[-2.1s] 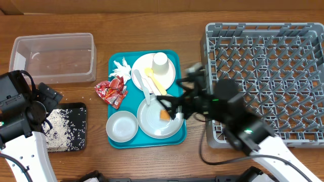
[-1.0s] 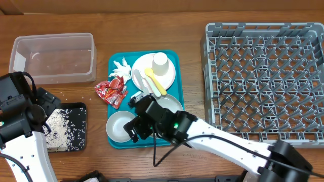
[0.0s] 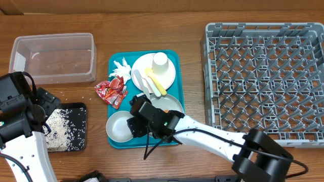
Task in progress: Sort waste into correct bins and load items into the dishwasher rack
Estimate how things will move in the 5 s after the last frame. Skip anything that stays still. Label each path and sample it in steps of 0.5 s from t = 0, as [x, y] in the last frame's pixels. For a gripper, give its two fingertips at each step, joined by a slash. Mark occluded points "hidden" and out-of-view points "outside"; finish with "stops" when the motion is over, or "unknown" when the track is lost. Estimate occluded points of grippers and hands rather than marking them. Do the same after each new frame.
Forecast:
small grey bowl: [122, 126] [122, 126] [122, 126] [121, 129] [153, 89] [189, 56] [246, 45] [289, 35] [292, 43] [294, 51] [289, 56]
robot's right gripper: [130, 125]/[145, 119] [133, 126]/[144, 122] [135, 126]/[143, 123] [137, 123]/[137, 123] [137, 106]/[137, 106] [217, 56]/[217, 56] [272, 49]/[272, 49] [303, 48]/[303, 48] [292, 49]/[292, 49] [303, 55]/[303, 55] [297, 62]/[297, 62]

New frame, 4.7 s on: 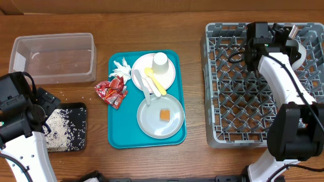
small grey bowl: [293, 54] [287, 57] [280, 57] [258, 57] [253, 57] stops
robot's left gripper: [26, 128]/[47, 102] [26, 128]/[47, 102] [26, 128]/[47, 102] [26, 128]/[47, 102] [26, 128]/[47, 102] [26, 128]/[47, 102] [26, 128]/[47, 102] [31, 126]/[51, 100] [67, 114]/[84, 92] [111, 114]/[135, 108] [132, 125]/[157, 122]
robot's right gripper: [300, 58]/[300, 58] [292, 60]/[292, 60] [273, 61]/[282, 60] [238, 47]/[254, 47] [250, 24]/[271, 32] [214, 53]/[235, 58] [181, 86]/[197, 83] [173, 90]/[196, 86] [212, 51]/[236, 60] [251, 32]/[273, 47] [253, 29]/[275, 44]

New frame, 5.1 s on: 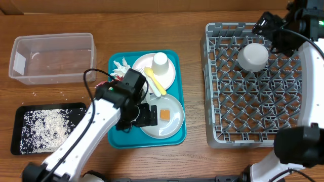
grey plate: [160, 116] [160, 116] [160, 116] [160, 116] [160, 119] [160, 121] [159, 126] [159, 127] [149, 120] [125, 116] [97, 117]
orange food cube: [165, 115] [165, 115] [165, 115] [165, 115] [165, 118] [165, 121] [164, 126] [165, 127] [154, 120] [131, 115] [105, 114]
robot's left gripper: [131, 126]/[155, 122] [131, 126]/[152, 122] [131, 126]/[147, 123] [129, 125]/[147, 122] [131, 127]/[146, 125] [139, 127]/[139, 127] [136, 130]/[136, 130] [136, 128]/[136, 128] [130, 123]/[130, 123] [99, 122]/[99, 122] [76, 135]/[76, 135]
robot's right gripper: [255, 27]/[277, 43] [270, 26]/[295, 44] stops

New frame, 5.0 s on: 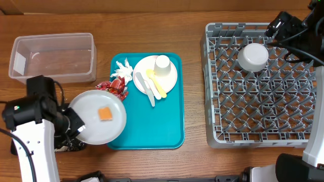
grey plate: [97, 117] [74, 117] [59, 116] [46, 119] [30, 126] [20, 132] [15, 139] hidden hidden [46, 64] [72, 78]
orange food cube: [105, 114] [90, 110] [79, 107] [66, 110] [49, 117] [38, 126] [30, 137] [47, 141] [46, 141] stops
robot's left gripper: [76, 135]/[76, 135] [57, 143]/[57, 143] [44, 139]/[44, 139] [31, 147]/[31, 147] [14, 151]/[14, 151] [0, 157]/[0, 156] outside outside outside [0, 92]/[0, 92] [54, 90]/[54, 90]

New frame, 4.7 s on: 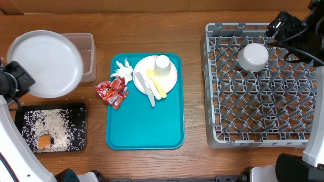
grey plate: [46, 64] [89, 87] [133, 111] [149, 122] [151, 124] stops
grey plastic knife: [146, 89] [146, 89] [146, 89] [144, 85] [139, 92] stops
robot's left gripper: [24, 86]/[24, 86] [78, 99]/[78, 99] [113, 118]/[113, 118] [126, 128]/[128, 128] [126, 131]/[127, 131] [116, 106]/[132, 103] [104, 106]/[129, 103] [103, 105]/[129, 102] stops
robot's right gripper: [270, 26]/[295, 44] [270, 26]/[295, 45] [269, 26]/[295, 44] [256, 32]/[280, 49] [222, 56]/[248, 65] [180, 89]/[206, 88] [170, 114]/[185, 112] [168, 119]/[180, 118] [168, 121]/[179, 120] [170, 121]/[177, 121] [174, 123]/[175, 123]

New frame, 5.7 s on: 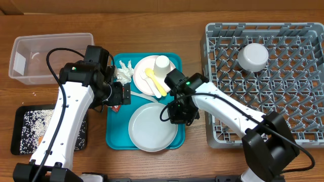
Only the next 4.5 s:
grey plate: [153, 127] [183, 110] [213, 93] [243, 76] [240, 89] [237, 103] [237, 106] stops
robot's right gripper: [177, 123]/[177, 123] [178, 109]/[179, 109] [227, 81]/[228, 81] [270, 90]/[270, 90] [275, 108]/[275, 108] [263, 116]/[264, 116] [265, 117]/[265, 117] [262, 119]/[262, 119] [254, 117]/[263, 121] [258, 98]/[269, 105]

